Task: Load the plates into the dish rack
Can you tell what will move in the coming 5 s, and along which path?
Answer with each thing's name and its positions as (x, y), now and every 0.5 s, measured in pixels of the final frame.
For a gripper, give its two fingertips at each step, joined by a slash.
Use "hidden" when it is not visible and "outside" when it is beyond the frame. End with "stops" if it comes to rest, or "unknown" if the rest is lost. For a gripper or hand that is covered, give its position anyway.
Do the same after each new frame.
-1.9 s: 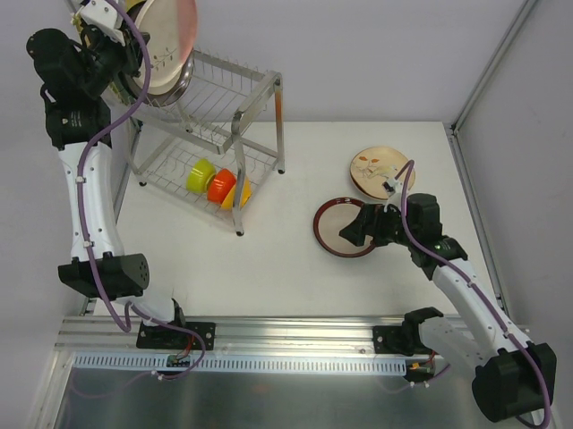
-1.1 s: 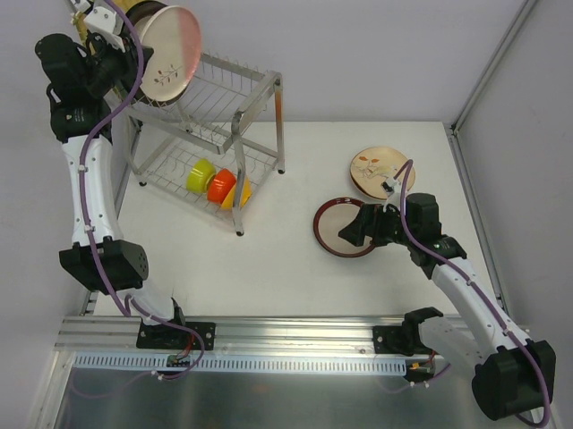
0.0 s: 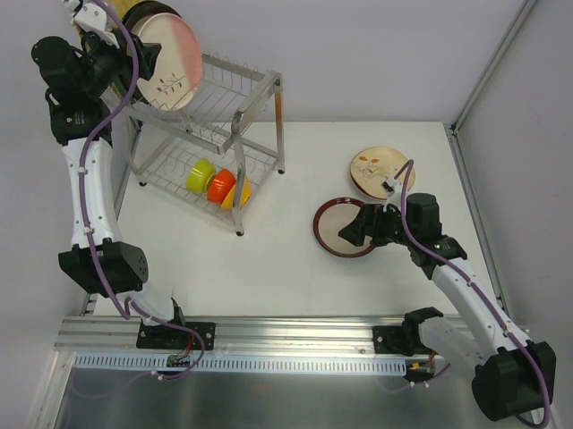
dark red-rimmed plate: (346, 227) (346, 227) (346, 227) (346, 227) (346, 227) (346, 227) (344, 226) (340, 225) (335, 232) (323, 238) (306, 239)
robot's left gripper: (131, 29)/(159, 42) (123, 38)/(163, 52) (145, 126)/(179, 131) (174, 210)/(203, 213) (189, 236)/(215, 235) (191, 239)/(217, 238) (200, 241)/(224, 240) (213, 246)/(231, 243) (240, 252)/(258, 247) (252, 254)/(274, 246) (259, 253)/(282, 244)
robot's right gripper: (340, 232)/(361, 230) (343, 231)/(365, 228) (357, 224)/(383, 224) (362, 241)/(387, 253) (366, 240)/(385, 257) (364, 233)/(376, 247) (364, 233)/(370, 241) (364, 240)/(364, 240) (360, 245)/(360, 245) (350, 249)/(350, 249) (333, 245)/(333, 245)

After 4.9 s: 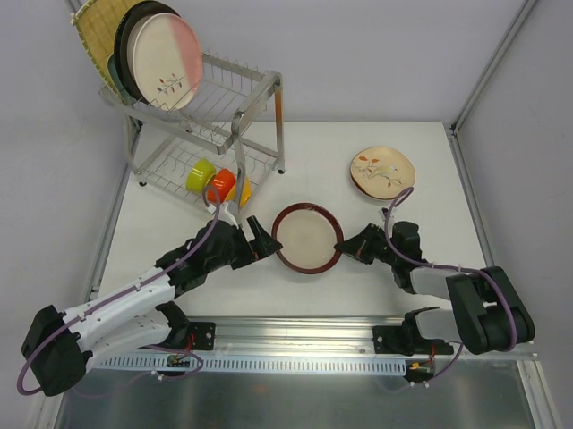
dark red-rimmed plate: (307, 239) (297, 242) (294, 242) (293, 239) (292, 242) (292, 244) (299, 229) (309, 195) (306, 121) (263, 51) (216, 38)
robot's left gripper: (258, 254)/(281, 244) (262, 251)/(282, 243) (269, 248)/(281, 244) (272, 243)/(276, 242) (271, 242)/(276, 241) (270, 242)/(275, 243) (274, 231)/(278, 234) (284, 187)/(288, 193) (289, 107)/(294, 114) (232, 30)/(239, 36) (174, 19)/(182, 24)
robot's right gripper: (335, 245)/(335, 245) (326, 246)/(326, 246) (322, 244)/(322, 244) (321, 243)/(321, 243) (316, 239)/(320, 243) (317, 234)/(328, 236) (347, 224)/(370, 226) (367, 229)/(393, 237) (362, 235)/(388, 244) (354, 236)/(380, 243) (348, 233)/(374, 238)

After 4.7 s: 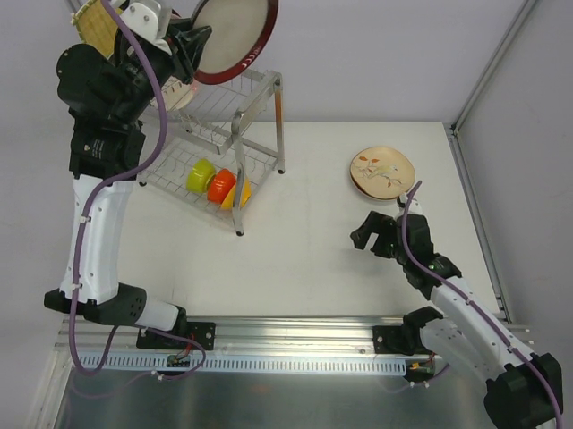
dark red-rimmed plate: (233, 32) (202, 42) (176, 52) (176, 59) (178, 62) (180, 65) stops
robot's left gripper: (201, 18)/(209, 23) (163, 26)/(171, 29) (152, 33)/(159, 36) (153, 40)/(161, 43) (156, 42)/(163, 45) (158, 46)/(164, 49) (159, 47)/(166, 50) (146, 33)/(167, 42) (133, 28)/(171, 43) (135, 80)/(176, 92) (164, 189)/(197, 196)
robot's right gripper: (352, 234)/(378, 241) (346, 231)/(371, 236) (342, 231)/(368, 235) (340, 230)/(365, 232) (340, 230)/(365, 233) (339, 231)/(364, 233) (339, 231)/(364, 233) (339, 231)/(364, 233) (340, 230)/(365, 232) (348, 219)/(375, 222) (376, 197)/(406, 208)

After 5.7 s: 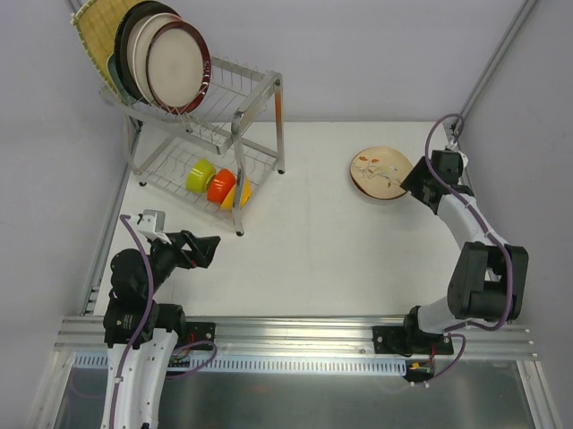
beige plate with bird design: (382, 173) (382, 173) (382, 173) (376, 176) (368, 185) (368, 190) (371, 192) (375, 197) stops
brown-rimmed petal-pattern plate: (381, 174) (381, 174) (381, 174) (374, 177) (365, 185) (363, 189) stops
robot's right gripper: (406, 185)/(424, 197) (408, 171)/(422, 180) (406, 179)/(413, 183) (403, 186)/(405, 187) (391, 202)/(393, 203) (393, 206)/(395, 208) (398, 202)/(400, 202) (403, 211)/(404, 212) (403, 210)/(403, 210) (400, 210)/(401, 210) (401, 203)/(401, 204)

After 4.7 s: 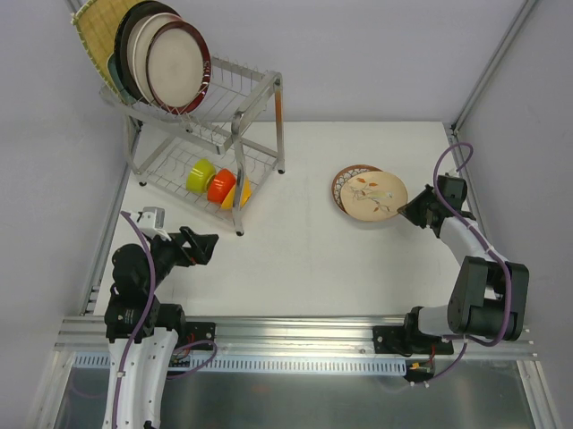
robot's left gripper: (189, 233)/(216, 234) (199, 235)/(222, 233) (210, 237)/(228, 233) (213, 241)/(231, 236) (210, 240)/(232, 239) stops
robot's right gripper: (400, 209)/(401, 210) (402, 201)/(402, 202) (401, 200)/(401, 200) (398, 211)/(399, 211) (396, 214)/(397, 215) (394, 210)/(401, 217) (394, 195)/(406, 205) (386, 202)/(396, 211) (387, 203)/(390, 205) (389, 203)/(393, 206) (391, 205)/(395, 208)

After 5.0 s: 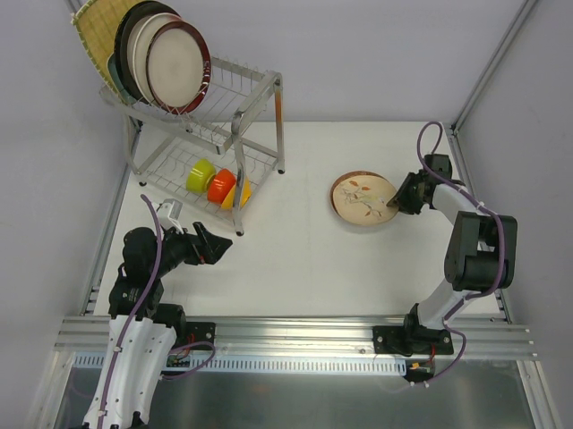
beige plate with bird design: (366, 200) (367, 201) (371, 204) (371, 200) (362, 193) (342, 196) (313, 214) (309, 219) (308, 215) (306, 216) (302, 222)
robot's left gripper: (208, 237)/(230, 239) (208, 237)/(230, 239) (208, 237)/(230, 239) (208, 238)/(230, 238) (228, 244)/(246, 241) (245, 237)/(266, 232) (255, 231)/(280, 225) (267, 227)/(290, 222) (285, 221)/(291, 220) (284, 218)/(288, 217) (273, 223)/(277, 224)
robot's right gripper: (390, 205)/(395, 208) (392, 207)/(396, 210) (396, 208)/(400, 210) (397, 203)/(398, 203) (390, 198)/(390, 198) (373, 200)/(373, 200) (342, 213)/(342, 213) (338, 215)/(338, 215) (338, 213)/(338, 213) (336, 214)/(338, 215) (333, 214)/(342, 218)

